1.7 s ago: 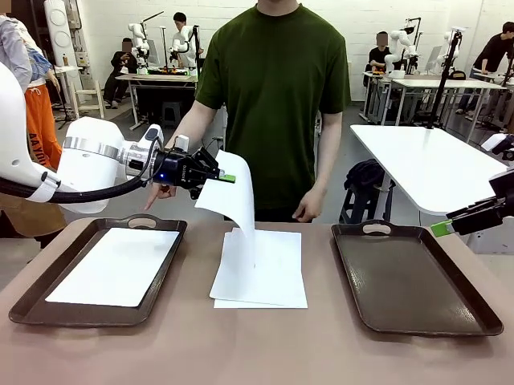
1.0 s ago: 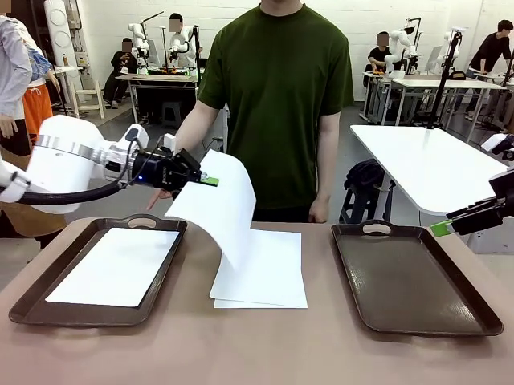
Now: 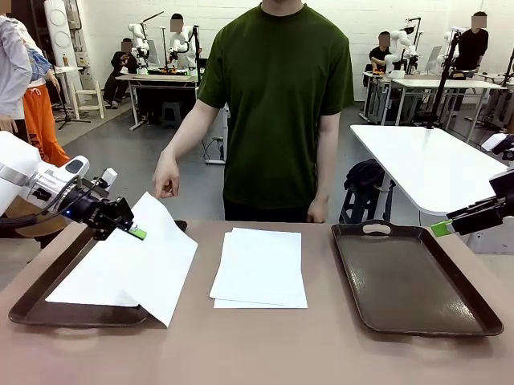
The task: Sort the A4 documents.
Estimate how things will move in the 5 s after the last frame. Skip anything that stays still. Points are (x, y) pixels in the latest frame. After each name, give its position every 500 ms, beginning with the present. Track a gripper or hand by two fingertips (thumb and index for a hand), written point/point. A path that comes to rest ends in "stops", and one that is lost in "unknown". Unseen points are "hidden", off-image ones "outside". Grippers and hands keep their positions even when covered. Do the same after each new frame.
white A4 sheet: (143, 258) (133, 259) (123, 260) (117, 261) (116, 263) stops
hand on the left: (175, 194)/(155, 202) (175, 194)/(152, 205) (174, 193)/(150, 207) (174, 193)/(148, 208) (174, 192)/(147, 207) (178, 192)/(153, 205) (203, 198)/(190, 204) (223, 205)/(218, 207) (220, 216)/(214, 219) stops
robot's left gripper: (143, 239)/(142, 239) (128, 246)/(128, 246) (115, 243)/(115, 243) (113, 245)/(110, 247) (110, 246)/(98, 252) (102, 243)/(80, 250) (102, 240)/(75, 249) (104, 238)/(76, 249) (102, 239)/(74, 249) (104, 239)/(76, 249) (127, 190)/(105, 195)

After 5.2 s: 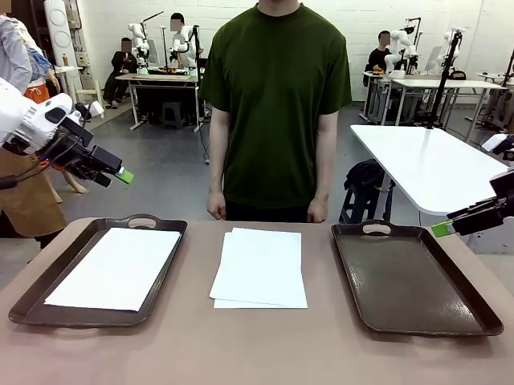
white A4 sheet: (260, 266) (260, 266) (260, 266) (260, 266) (260, 266) (260, 236) (254, 201) (249, 188) (251, 190) (254, 195) (249, 196)
hand on the left: (224, 217)/(218, 219) (223, 217)/(218, 219) (223, 217)/(218, 219) (219, 210)/(214, 212) (235, 222)/(223, 230) (232, 209)/(223, 214) (229, 187)/(221, 191) (229, 179)/(220, 184) (227, 181)/(219, 184) stops
hand on the right: (308, 220)/(314, 223) (308, 220)/(313, 223) (302, 220)/(309, 223) (298, 207)/(302, 211) (284, 218)/(309, 235) (284, 207)/(298, 225) (282, 192)/(289, 201) (280, 184)/(287, 190) (296, 190)/(308, 197) (324, 202)/(345, 212) (352, 212)/(377, 223)
robot's left gripper: (131, 180)/(111, 183) (157, 170)/(142, 163) (171, 178)/(160, 171) (170, 185)/(159, 177) stops

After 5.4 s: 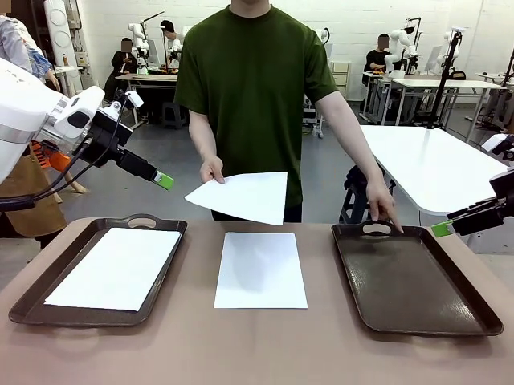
white A4 sheet: (246, 197) (252, 191) (254, 188) (254, 187) (253, 184) (254, 182) (257, 184) (258, 185) (259, 187) (259, 189) (259, 197)
hand on the left: (222, 182)/(214, 185) (232, 177)/(223, 181) (234, 175)/(225, 179) (234, 173)/(225, 177) (234, 170)/(225, 175) (234, 169)/(225, 173) (235, 169)/(226, 174) (236, 170)/(227, 174) (237, 170)/(228, 175) (237, 171)/(227, 176) (233, 179)/(225, 185)
robot's right gripper: (449, 221)/(434, 231) (449, 221)/(434, 231) (448, 221)/(433, 229) (386, 210)/(379, 191) (326, 215)/(319, 184) (292, 209)/(287, 175) (281, 205)/(278, 172) (277, 201)/(275, 175) (278, 194)/(277, 184) (280, 190)/(280, 188) (280, 185)/(280, 185)

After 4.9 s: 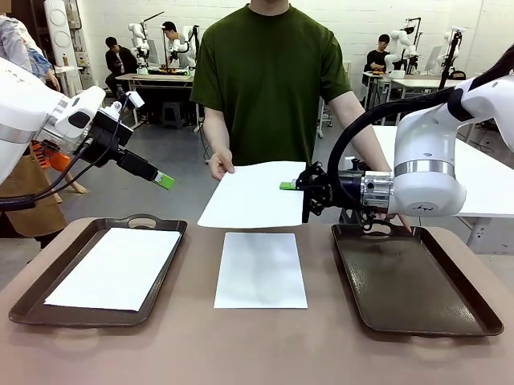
white A4 sheet: (256, 196) (269, 205) (275, 205) (281, 205) (290, 211) (309, 239) (342, 260) (369, 272) (388, 267) (400, 274) (405, 272)
hand on the left: (233, 172)/(223, 179) (233, 208)/(234, 212) (228, 211)/(226, 215) (223, 214)/(218, 217) stops
hand on the right: (384, 219)/(411, 233) (384, 219)/(413, 233) (384, 217)/(412, 231) (383, 215)/(411, 229) (381, 212)/(407, 225) (373, 203)/(395, 218) (374, 206)/(396, 220) (377, 212)/(403, 225) (379, 213)/(405, 223) (382, 213)/(409, 224) (383, 213)/(409, 221)
robot's right gripper: (280, 187)/(280, 186) (281, 187)/(280, 187) (281, 187)/(281, 187) (281, 187)/(281, 187) (309, 188)/(309, 188) (322, 214)/(322, 213) (353, 240)/(353, 239) (378, 257)/(378, 256) (402, 251)/(402, 251) (411, 259)/(411, 259) (418, 259)/(418, 259)

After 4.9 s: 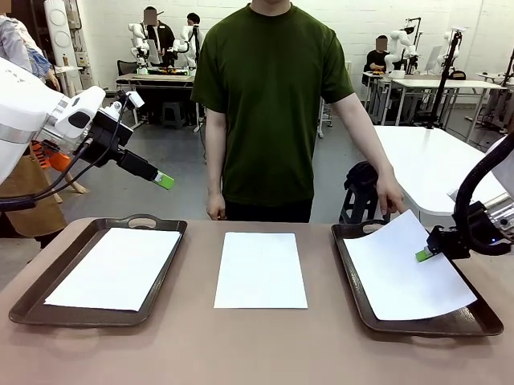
hand on the right: (383, 213)/(409, 221) (383, 213)/(410, 221) (385, 210)/(411, 219) (307, 205)/(311, 211) (312, 214)/(316, 220) (310, 215)/(314, 220) (310, 215)/(314, 221) (310, 215)/(314, 221) (309, 215)/(314, 220) (305, 213)/(311, 219) (299, 210)/(306, 217)
robot's right gripper: (418, 259)/(418, 259) (421, 258)/(415, 253) (443, 260)/(424, 251) (455, 259)/(430, 249) (458, 259)/(430, 247) (458, 259)/(430, 247) (458, 257)/(431, 245) (468, 192)/(448, 185) (441, 185)/(439, 183) (430, 188)/(435, 190) (432, 189)/(437, 190)

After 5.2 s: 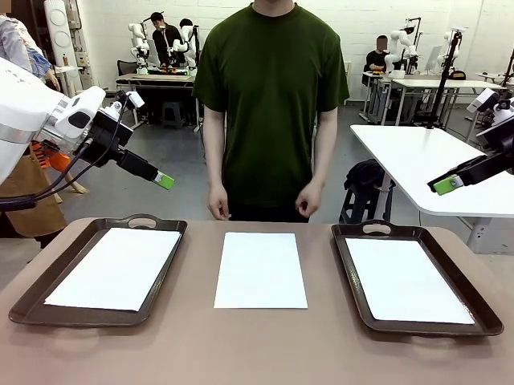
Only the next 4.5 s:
white A4 sheet: (260, 269) (262, 262) (260, 222) (253, 166) (254, 162) (257, 157) (250, 166) (240, 190) (240, 191) (247, 187)
hand on the left: (227, 216)/(225, 220) (234, 221)/(226, 226) (234, 200)/(229, 207) (226, 164)/(230, 172) (223, 161)/(233, 169) (226, 155)/(239, 165) (220, 162)/(227, 170) (211, 179)/(203, 180) (214, 177)/(205, 180) (223, 174)/(214, 176)
hand on the right: (297, 209)/(304, 217) (283, 209)/(291, 225) (276, 190)/(277, 207) (280, 159)/(268, 172) (285, 155)/(271, 168) (292, 154)/(277, 165) (321, 175)/(320, 185) (373, 213)/(401, 223) stops

